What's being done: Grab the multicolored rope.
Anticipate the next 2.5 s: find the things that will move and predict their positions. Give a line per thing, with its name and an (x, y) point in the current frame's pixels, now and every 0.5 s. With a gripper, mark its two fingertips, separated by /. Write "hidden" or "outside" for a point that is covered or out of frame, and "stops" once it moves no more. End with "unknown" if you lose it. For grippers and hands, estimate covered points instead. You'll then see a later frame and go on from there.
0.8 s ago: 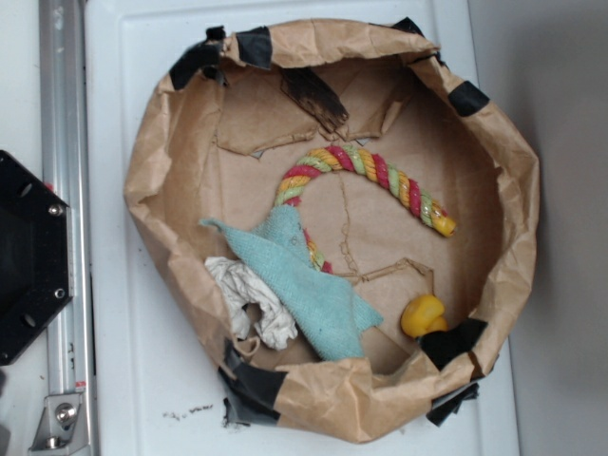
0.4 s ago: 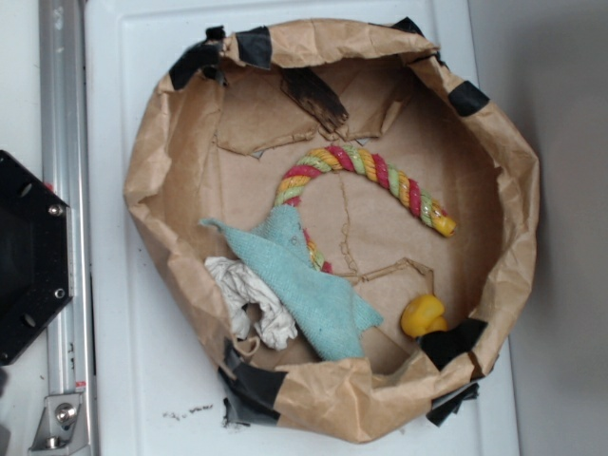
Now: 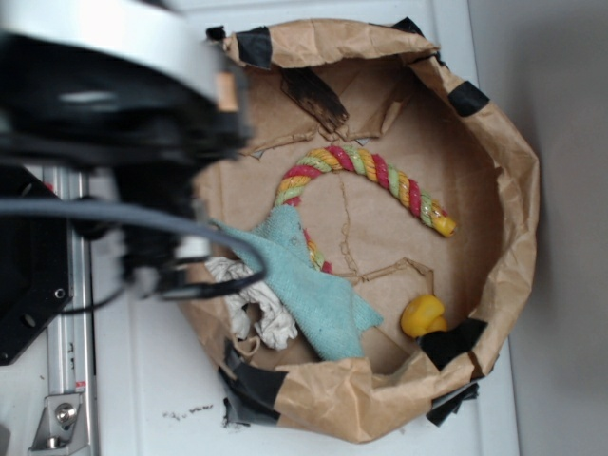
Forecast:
multicolored rope: (353, 193) (353, 193) (353, 193) (353, 193) (333, 206) (313, 219)
black robot gripper: (157, 176)/(161, 81) (355, 175)/(370, 87) (371, 192)/(390, 121) (388, 210)/(411, 155) (374, 223)/(394, 183) (356, 233)/(372, 204)

